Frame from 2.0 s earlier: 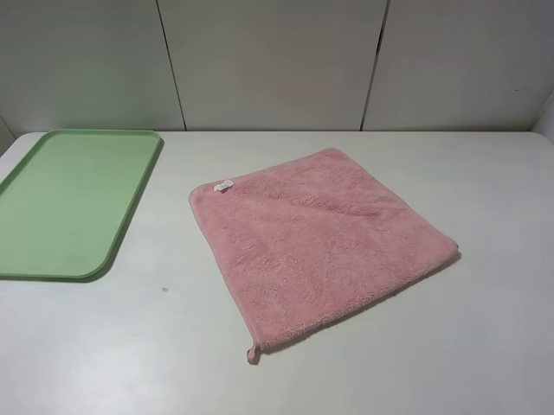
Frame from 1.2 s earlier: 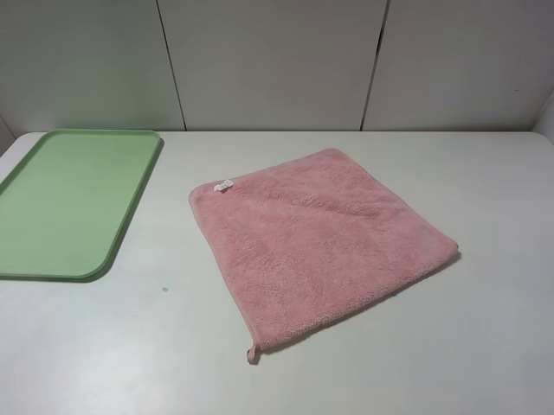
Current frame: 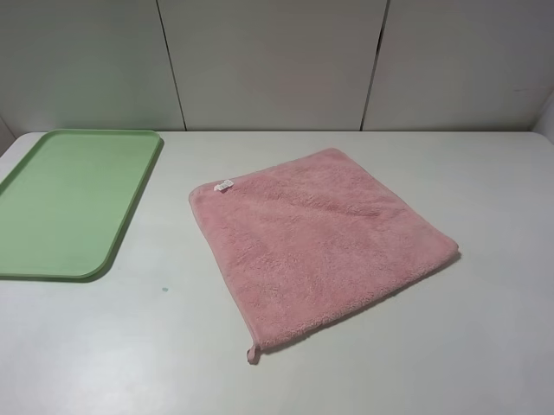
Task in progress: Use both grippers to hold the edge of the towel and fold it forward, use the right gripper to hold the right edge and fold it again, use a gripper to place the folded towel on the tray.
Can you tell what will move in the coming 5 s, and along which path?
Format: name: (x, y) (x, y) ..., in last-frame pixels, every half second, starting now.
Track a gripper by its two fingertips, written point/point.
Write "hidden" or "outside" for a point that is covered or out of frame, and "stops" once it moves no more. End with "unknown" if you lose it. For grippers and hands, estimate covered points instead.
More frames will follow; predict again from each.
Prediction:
left gripper: outside outside outside outside (7, 195)/(52, 238) (35, 199)/(80, 245) (64, 202)/(108, 251) (141, 201)/(177, 266) (207, 282)/(238, 286) (260, 317)/(289, 306) (276, 340)/(301, 328)
right gripper: outside outside outside outside outside outside outside (498, 215)/(533, 136) (489, 234)/(536, 235) (487, 246)/(534, 259) (484, 237)/(529, 254)

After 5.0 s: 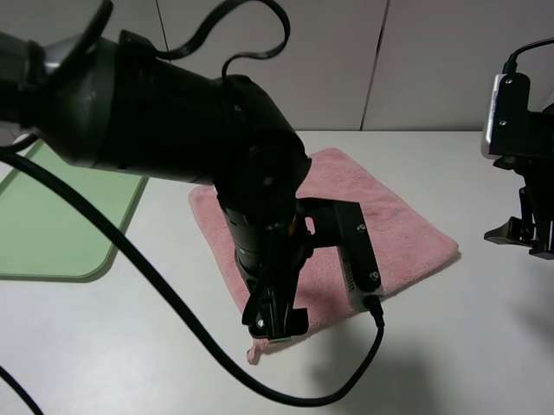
left gripper: (275, 338)/(300, 326) (287, 362)/(312, 347) (295, 376)/(317, 360) (296, 378)/(318, 361) (285, 383)/(307, 367) (282, 386)/(304, 372) (282, 387)/(305, 372) (285, 390)/(307, 374) (285, 390)/(308, 374) (282, 385)/(304, 367) (277, 374)/(294, 361)
right gripper: (485, 236)/(531, 252) (473, 253)/(516, 266) (465, 261)/(505, 272) (462, 257)/(501, 268) (460, 258)/(499, 269) (457, 268)/(495, 277) (452, 277)/(489, 285) (448, 285)/(484, 292) (446, 282)/(481, 289) (440, 268)/(466, 272) (437, 262)/(456, 262)

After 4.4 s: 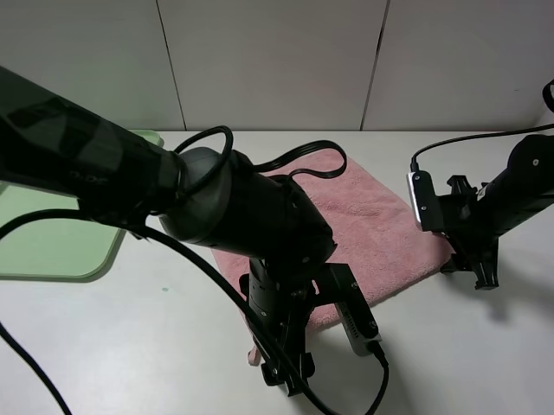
pink towel: (313, 243) (313, 243) (312, 244) (312, 244) (314, 244) (315, 241) (312, 227) (307, 219) (303, 212) (301, 209) (296, 205)
left gripper: (282, 386)/(305, 367) (278, 376)/(295, 362) (274, 365)/(286, 356) (270, 356)/(279, 351) (283, 326)/(291, 322) (282, 316)/(289, 312) (276, 282)/(283, 278) (255, 255)/(262, 251) (227, 218)/(235, 216) (220, 208)/(228, 205) (212, 205)/(219, 202)
right gripper: (441, 269)/(467, 273) (438, 262)/(457, 264) (434, 256)/(446, 254) (432, 251)/(438, 246) (434, 256)/(440, 251) (441, 243)/(446, 237) (443, 207)/(448, 201) (442, 183)/(446, 177) (438, 170)/(443, 164) (433, 161)/(438, 156) (413, 142)/(418, 137)

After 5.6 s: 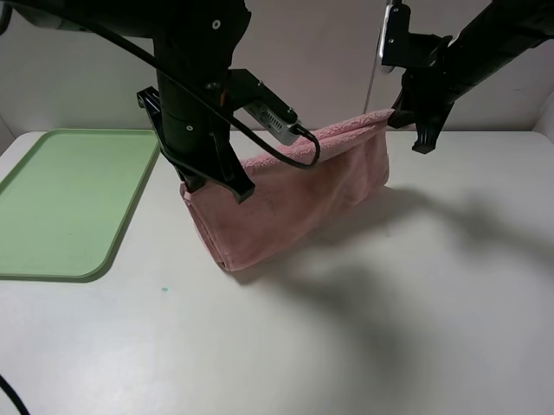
pink towel: (286, 194) (272, 197) (268, 197) (270, 195) (274, 196) stops
left gripper: (189, 190)/(197, 187) (168, 181)/(176, 178) (162, 193)/(170, 189) (163, 191)/(171, 188) (169, 195)/(184, 191) (177, 201)/(198, 194) (183, 208)/(198, 191) (176, 201)/(193, 186) (180, 207)/(195, 191) (174, 214)/(192, 203) (164, 197)/(181, 189)
right gripper: (388, 122)/(393, 117) (353, 134)/(358, 129) (343, 134)/(348, 129) (341, 129)/(347, 124) (340, 130)/(349, 134) (338, 132)/(352, 145) (327, 130)/(350, 137) stops

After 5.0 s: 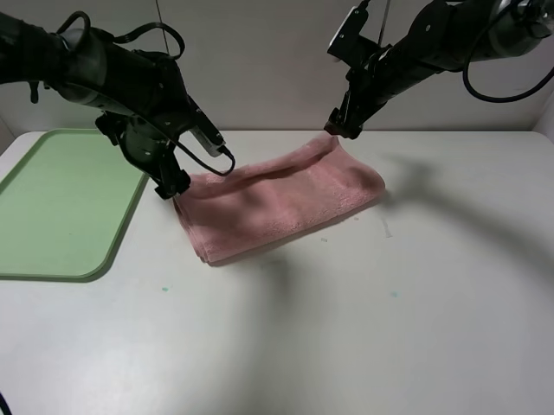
left gripper: (164, 197)/(182, 189) (154, 190)/(171, 183) (157, 168)/(175, 157) (147, 156)/(165, 138) (97, 150)/(113, 130) (48, 145)/(62, 131) outside outside outside outside outside

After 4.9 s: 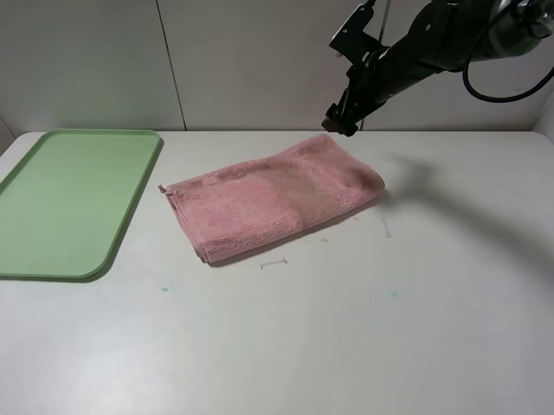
pink towel: (274, 198) (274, 198) (274, 198) (274, 198) (273, 198) (275, 198) (282, 202) (296, 213) (309, 223) (357, 246) (415, 253)
right gripper: (325, 125)/(345, 134) (333, 122)/(341, 141) (342, 140)/(348, 161) (339, 157)/(346, 178) (336, 164)/(342, 184) (332, 168)/(348, 185) (336, 179)/(360, 194) (351, 199)/(376, 214) (366, 219)/(392, 234) (419, 232)/(445, 249) (475, 221)/(506, 241)

